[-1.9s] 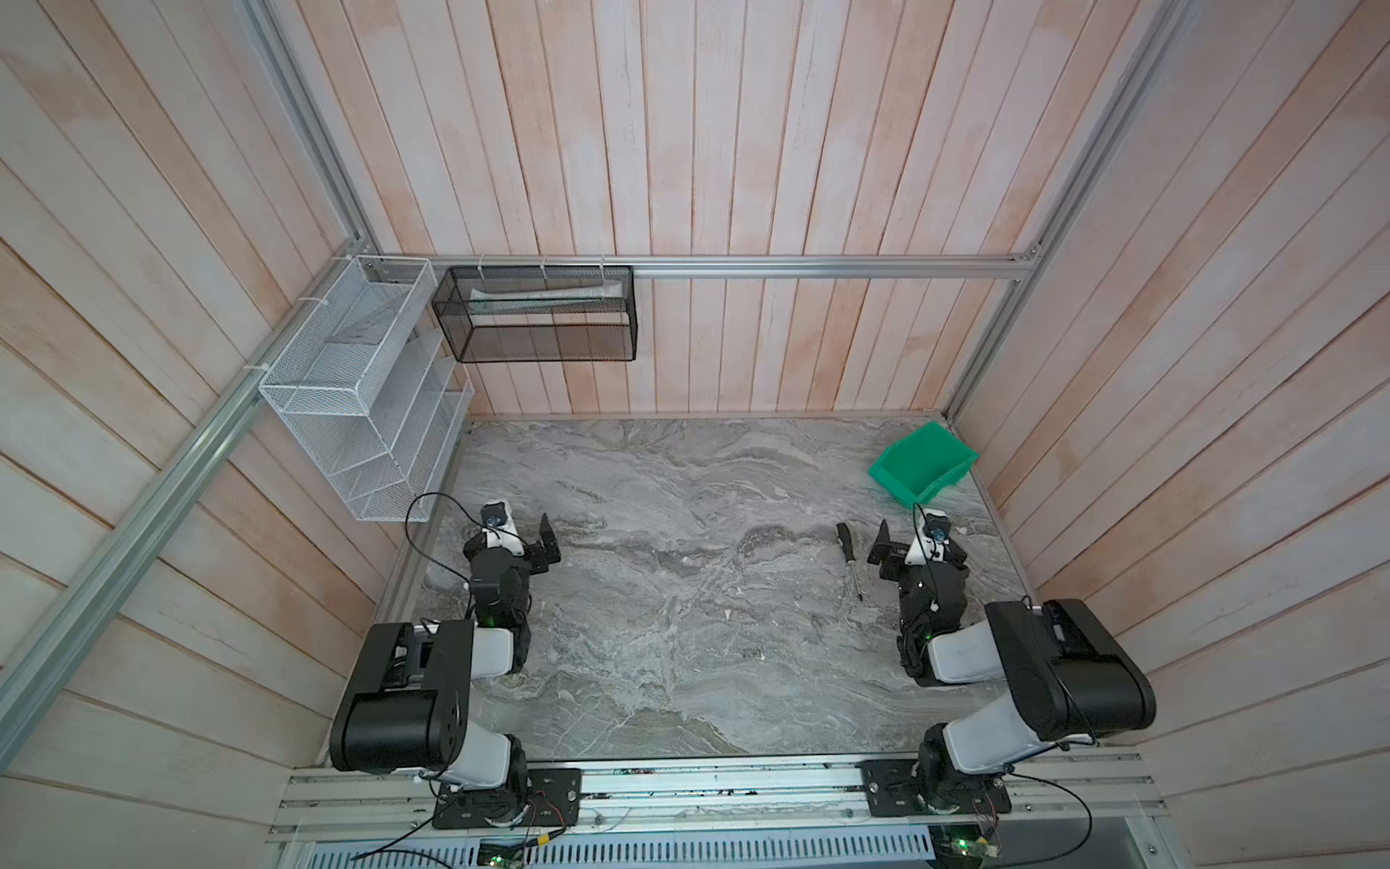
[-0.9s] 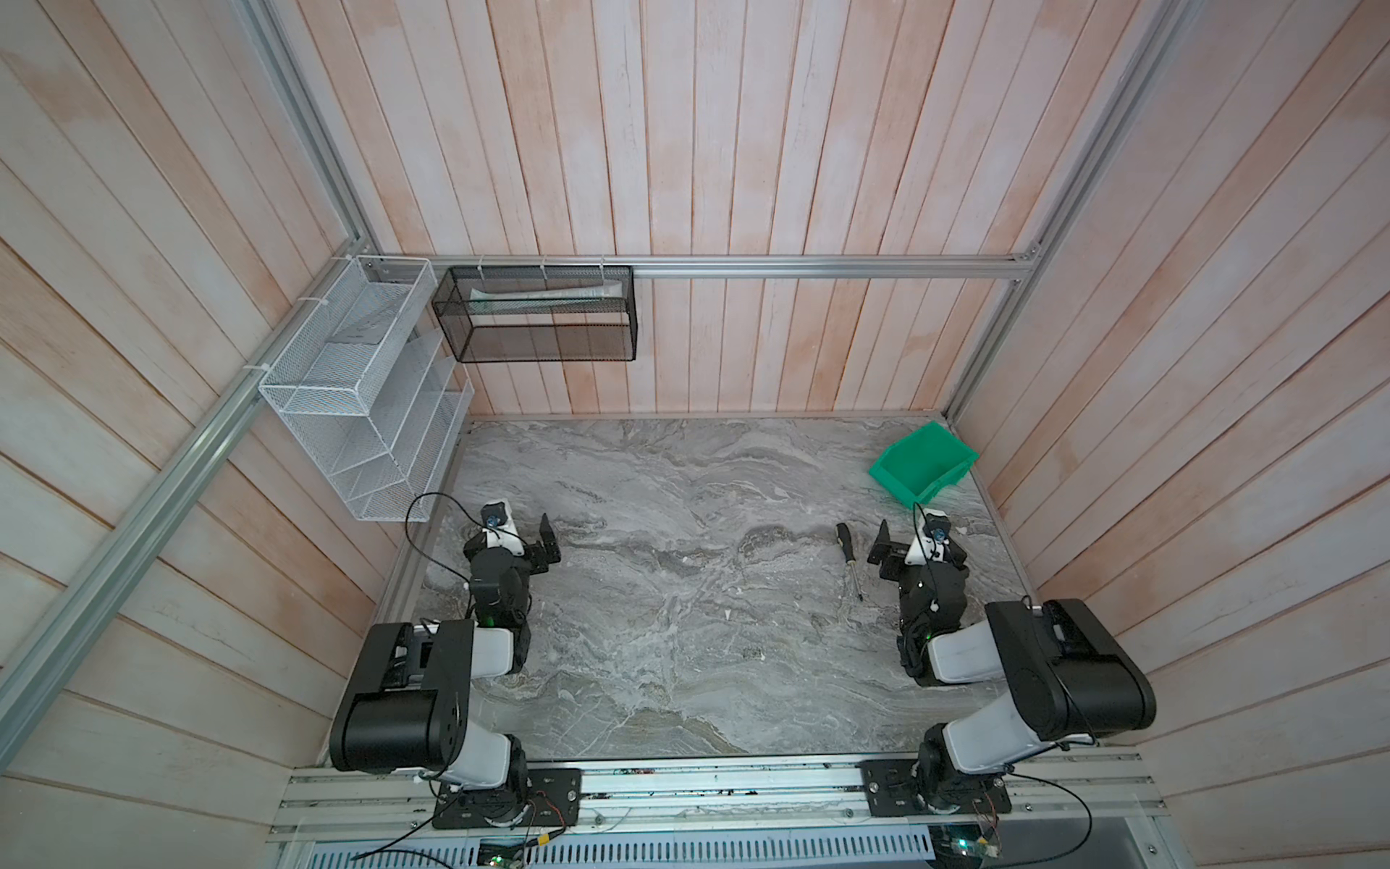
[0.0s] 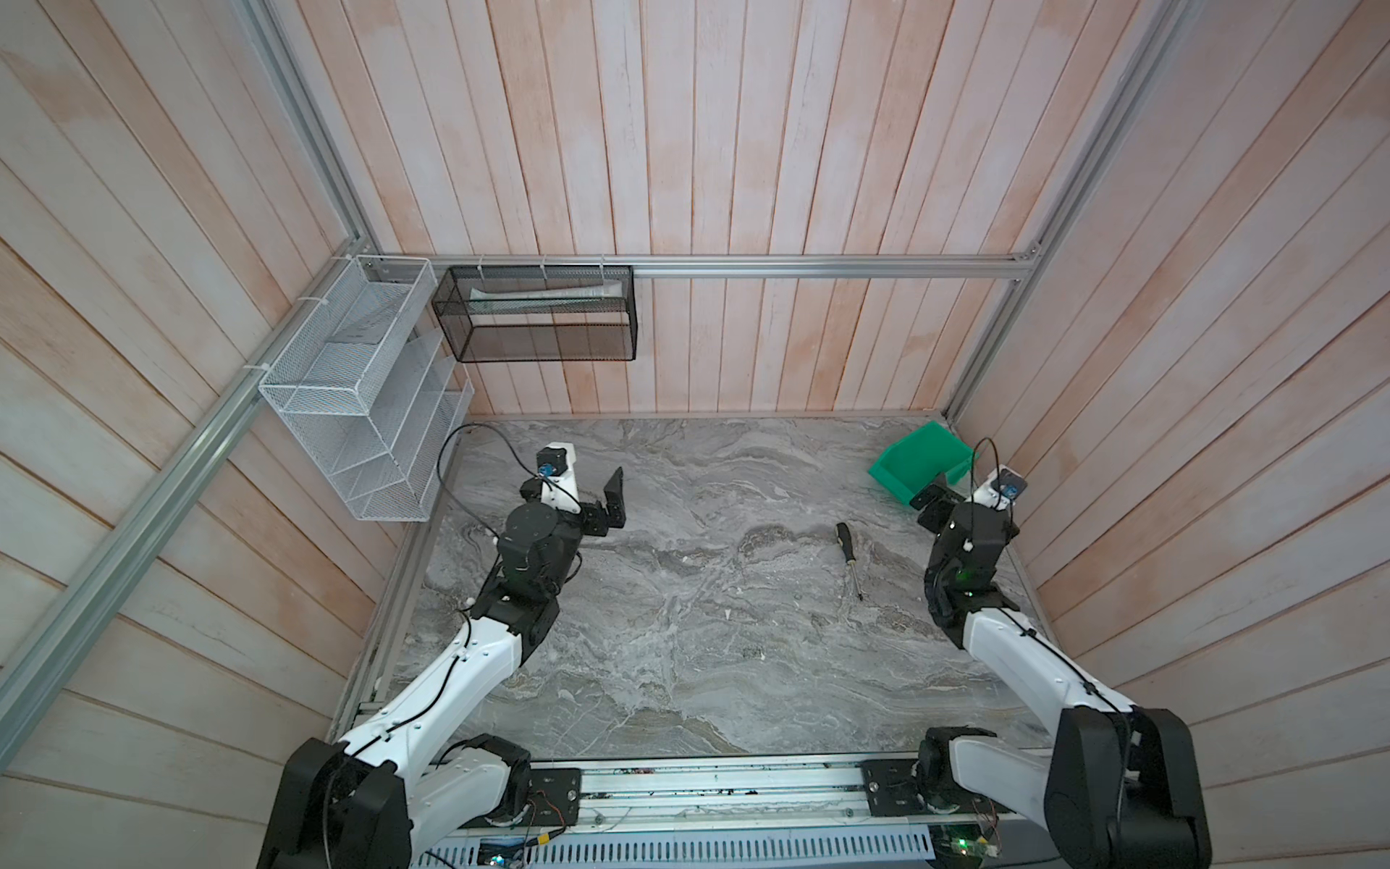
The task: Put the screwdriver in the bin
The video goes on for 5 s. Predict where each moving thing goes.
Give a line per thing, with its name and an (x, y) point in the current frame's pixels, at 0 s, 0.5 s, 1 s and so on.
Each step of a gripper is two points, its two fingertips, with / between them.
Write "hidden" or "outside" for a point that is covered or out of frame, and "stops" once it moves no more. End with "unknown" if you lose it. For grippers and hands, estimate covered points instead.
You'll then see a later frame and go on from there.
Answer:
green plastic bin: (923, 463) (923, 463) (923, 463) (919, 463) (856, 474) (756, 494) (719, 519) stops
left gripper: (621, 467)/(556, 467) (782, 489)/(734, 454) (799, 501)/(756, 470) (795, 498)/(754, 468) (749, 495)/(711, 475) (682, 497)/(651, 496) (673, 502)/(645, 502) (681, 507)/(653, 505) (730, 524)/(702, 521) (799, 556)/(768, 538) (807, 564)/(775, 545)
right gripper: (921, 491)/(956, 487) (929, 463)/(949, 443) (923, 467)/(941, 449) (921, 471)/(937, 454) (867, 478)/(880, 465) (776, 489)/(786, 479) (738, 506)/(747, 498) (730, 506)/(739, 498) (778, 463)/(788, 454) (830, 514)/(845, 501) (832, 536)/(847, 523)

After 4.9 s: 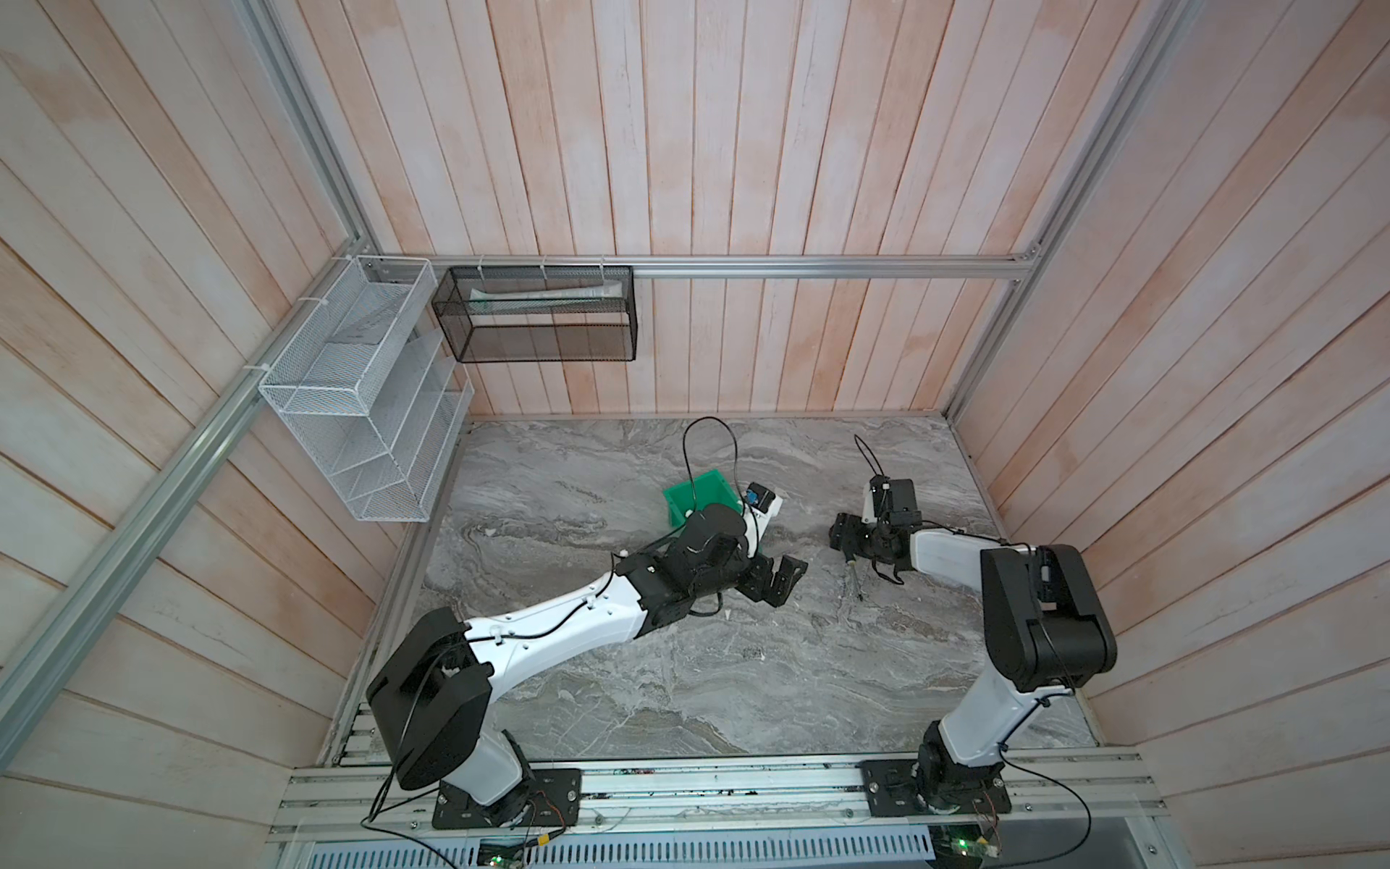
black-handled screwdriver: (849, 554) (848, 550) (846, 545) (845, 541) (799, 530) (753, 519) (714, 512) (704, 518) stops
left gripper: (808, 565)/(775, 545) (804, 563)/(772, 544) (801, 561)/(770, 542) (797, 558)/(767, 541) (759, 544)/(730, 532) (721, 529)/(694, 522) (691, 518)/(665, 515) stops
right gripper: (832, 537)/(847, 524) (832, 534)/(846, 522) (832, 531)/(846, 521) (832, 528)/(845, 519) (788, 518)/(801, 509) (743, 508)/(756, 499) (706, 502)/(719, 493) (697, 511)/(710, 502) stops

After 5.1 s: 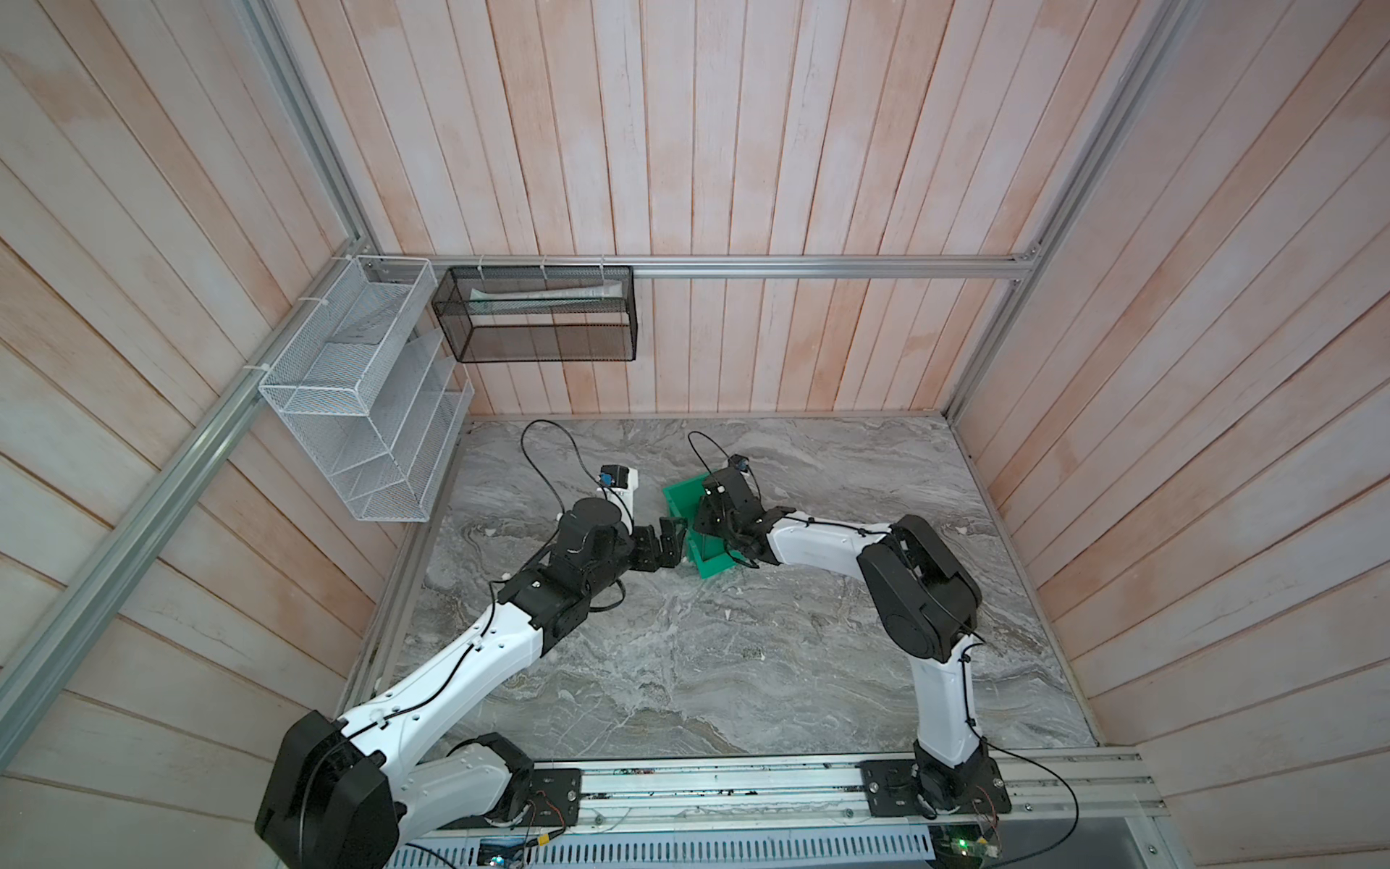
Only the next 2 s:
left gripper: (686, 521)/(660, 517) (635, 490)/(610, 490) (544, 488)/(520, 497) (488, 519)/(449, 540) (502, 532)/(451, 555)
right gripper: (693, 517)/(710, 506) (716, 483)/(726, 465) (816, 485)/(835, 458) (867, 519)/(936, 530) (888, 529)/(957, 546)

